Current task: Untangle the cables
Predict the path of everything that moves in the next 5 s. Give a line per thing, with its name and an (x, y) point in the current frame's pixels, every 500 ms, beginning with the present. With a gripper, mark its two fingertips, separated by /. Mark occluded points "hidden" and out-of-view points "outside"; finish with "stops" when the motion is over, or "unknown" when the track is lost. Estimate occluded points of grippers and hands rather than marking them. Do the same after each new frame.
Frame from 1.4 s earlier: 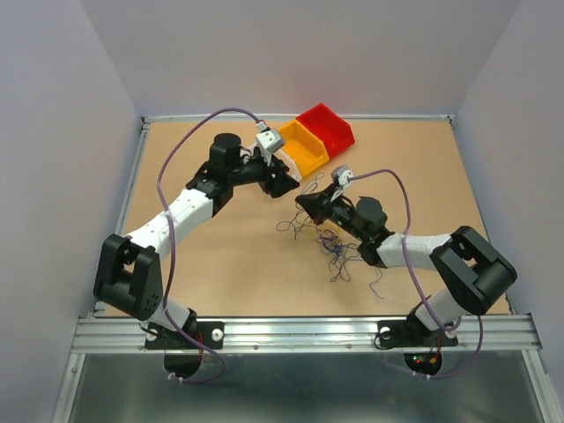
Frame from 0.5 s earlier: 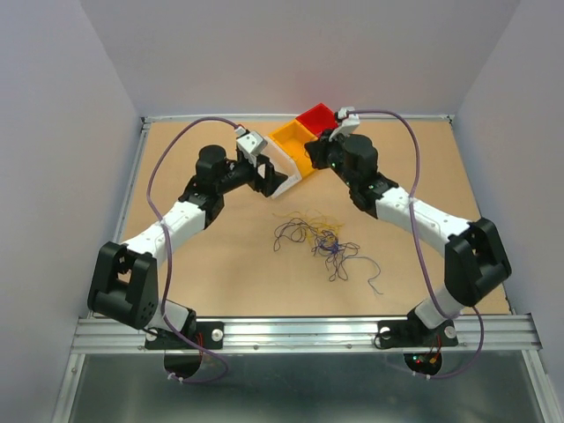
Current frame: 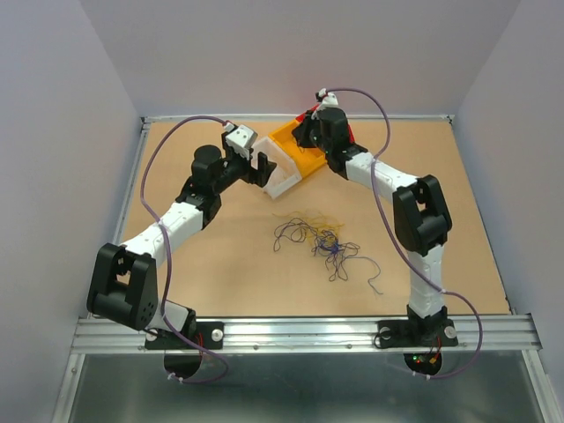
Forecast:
tangle of thin cables: (324, 243) (324, 243) (324, 243) (324, 243) (324, 243) (324, 243) (323, 242) (309, 218) (322, 215) (326, 207) (342, 220)
yellow cable: (314, 225) (314, 225) (314, 225) (314, 225) (314, 225) (314, 225) (314, 223) (313, 198) (329, 183) (332, 172) (339, 171)
dark purple cable: (300, 234) (300, 234) (300, 234) (300, 234) (300, 234) (300, 234) (300, 233) (292, 217) (313, 213) (321, 205) (336, 221)
robot's left gripper: (253, 149)/(276, 163) (248, 146)/(272, 159) (248, 146)/(271, 159) (245, 148)/(269, 161) (251, 151)/(273, 167) (271, 164)/(289, 185) (272, 168)/(288, 189) (268, 170)/(285, 193) (267, 171)/(284, 196) (291, 167)/(304, 194) (331, 213)/(334, 229)
robot's right gripper: (294, 131)/(294, 131) (292, 138)/(292, 138) (280, 137)/(292, 139) (291, 125)/(309, 130) (309, 178)/(330, 176) (315, 211)/(328, 208) (317, 212)/(317, 212) (323, 179)/(323, 179) (329, 160)/(329, 160) (331, 155)/(331, 155) (337, 150)/(337, 150)

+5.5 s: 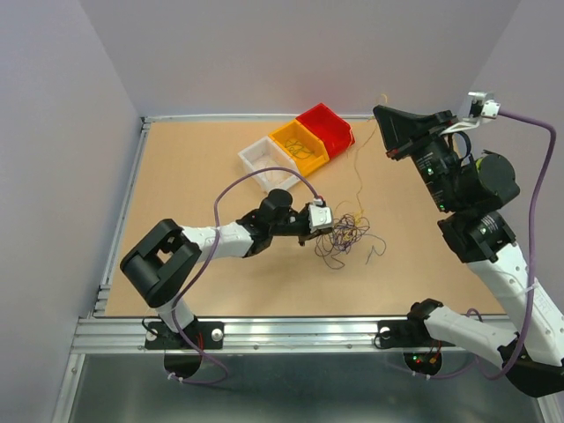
tangle of thin cables: (345, 236) (345, 235) (341, 234) (341, 225) (340, 204) (331, 215) (339, 203) (333, 205) (323, 226) stops
yellow cable: (360, 165) (360, 157) (352, 148) (348, 146) (347, 160) (350, 181) (349, 178) (338, 185) (330, 207) stops
dark purple cable: (337, 242) (337, 241) (335, 240) (335, 231) (335, 212) (323, 221) (333, 208) (329, 209) (320, 228) stops
robot's left gripper: (332, 230)/(332, 230) (322, 209)/(328, 234) (339, 168)/(348, 195) (348, 198)/(348, 198) (349, 171)/(349, 171) (349, 158)/(349, 158) (357, 149)/(357, 149) (354, 147)/(354, 147) (343, 178)/(343, 178) stops
robot's right gripper: (377, 104)/(377, 104) (374, 96)/(374, 96) (367, 85)/(367, 85) (370, 89)/(370, 89) (375, 148)/(375, 148) (377, 156)/(377, 156) (378, 157)/(378, 157) (349, 169)/(349, 169) (333, 191)/(333, 191) (331, 188)/(331, 187) (326, 190)/(328, 189)

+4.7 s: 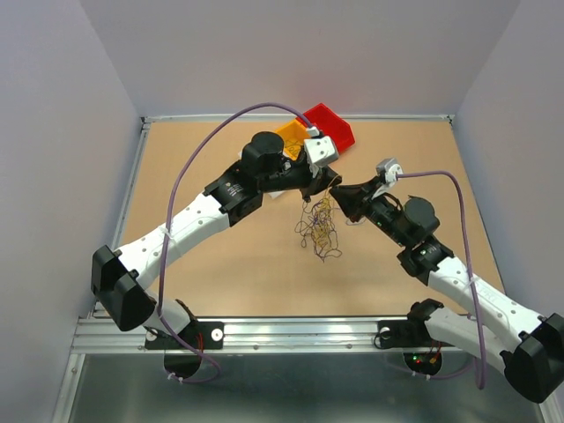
tangle of thin cables: (320, 226) (323, 228) (330, 226) (331, 221) (331, 224) (335, 233) stops
yellow cable: (326, 210) (330, 212) (337, 208) (341, 198) (352, 168) (363, 132) (334, 134) (286, 148) (269, 150) (270, 166) (269, 174)
dark purple cable: (317, 228) (321, 229) (327, 227) (327, 223) (328, 223) (331, 227) (329, 229) stops
robot's left gripper: (342, 179)/(342, 179) (343, 182)/(343, 182) (311, 171)/(323, 198) (320, 179)/(331, 202) (335, 193)/(335, 193) (337, 207)/(341, 218) (300, 162)/(317, 181) (228, 146)/(250, 155) (226, 145)/(248, 153) (230, 152)/(251, 158) (233, 157)/(252, 162)
robot's right gripper: (329, 189)/(330, 187) (326, 189)/(326, 189) (337, 177)/(337, 177) (340, 162)/(340, 162) (345, 149)/(345, 149) (390, 91)/(390, 91) (349, 101)/(349, 101) (290, 129)/(290, 129) (268, 137)/(268, 137) (274, 146)/(274, 146) (270, 169)/(270, 169)

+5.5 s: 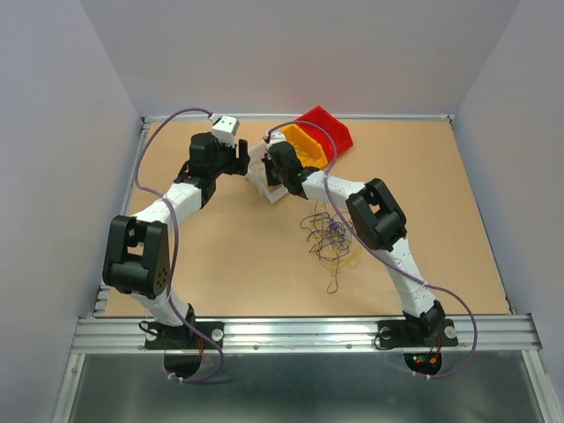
tangle of thin cables: (334, 237) (334, 237) (334, 237) (334, 237) (334, 237) (334, 236) (332, 232) (331, 227) (329, 224) stops
dark purple cable: (326, 228) (326, 228) (326, 228) (326, 228) (326, 228) (326, 226) (325, 213) (324, 201) (321, 193) (326, 191) (328, 188)
robot's left gripper: (229, 153)/(249, 158) (225, 146)/(247, 151) (226, 147)/(249, 153) (236, 148)/(259, 159) (261, 159)/(281, 175) (260, 158)/(281, 175) (268, 170)/(285, 190) (268, 167)/(282, 196) (302, 187)/(310, 220) (314, 173)/(324, 197) (323, 185)/(334, 208)
robot's right gripper: (269, 174)/(269, 174) (263, 172)/(272, 169) (264, 170)/(281, 164) (297, 185)/(316, 178) (312, 203)/(331, 199) (322, 196)/(322, 196) (339, 151)/(339, 151) (324, 157)/(324, 157) (321, 155)/(321, 155) (321, 153)/(321, 153) (328, 147)/(328, 147)

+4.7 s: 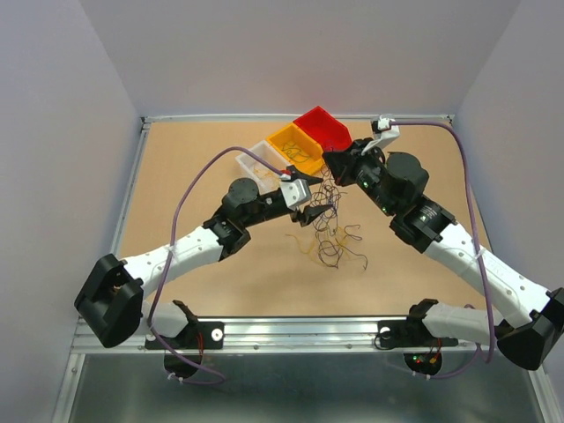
tangle of thin cables: (331, 223) (333, 222) (335, 221) (336, 221) (340, 225) (345, 234) (350, 241) (348, 240) stops
dark purple cable: (327, 190) (329, 187) (332, 184) (334, 182) (340, 179) (350, 175) (359, 166) (378, 148) (351, 142) (347, 131) (354, 129)
robot's left gripper: (323, 179)/(332, 203) (322, 186)/(333, 208) (320, 184)/(334, 205) (341, 195)/(349, 213) (342, 229)/(342, 229) (346, 284)/(346, 284) (359, 284)/(359, 284) (348, 275)/(343, 297) (321, 196)/(330, 226) (342, 190)/(350, 211) (348, 210)/(348, 210)
robot's right gripper: (324, 151)/(324, 151) (330, 146)/(330, 146) (333, 144)/(333, 144) (334, 143)/(334, 143) (353, 116)/(353, 116) (388, 74)/(388, 74) (382, 19)/(382, 19) outside outside outside outside

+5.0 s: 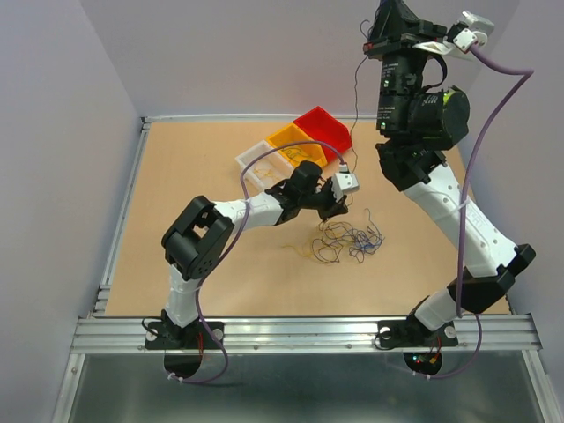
dark purple cable: (354, 129) (336, 158) (310, 185) (300, 195) (296, 195) (299, 192) (325, 174) (353, 139) (360, 116) (343, 113) (336, 125)
robot's left gripper: (348, 210)/(348, 210) (330, 179)/(330, 179) (318, 170)/(318, 170) (314, 180)/(314, 180) (316, 178)/(316, 178) (317, 180)/(317, 180) (312, 169)/(318, 187) (308, 168)/(318, 181) (309, 173)/(319, 187) (286, 153)/(298, 165) (274, 143)/(288, 153)
robot's right gripper: outside (400, 84)/(400, 84) (329, 174)/(329, 174) (306, 189)/(306, 189) (297, 190)/(302, 186) (297, 189)/(299, 187) (325, 173)/(325, 173) (376, 136)/(376, 136) (366, 108)/(366, 108) (346, 99)/(346, 99) (340, 113)/(340, 113)

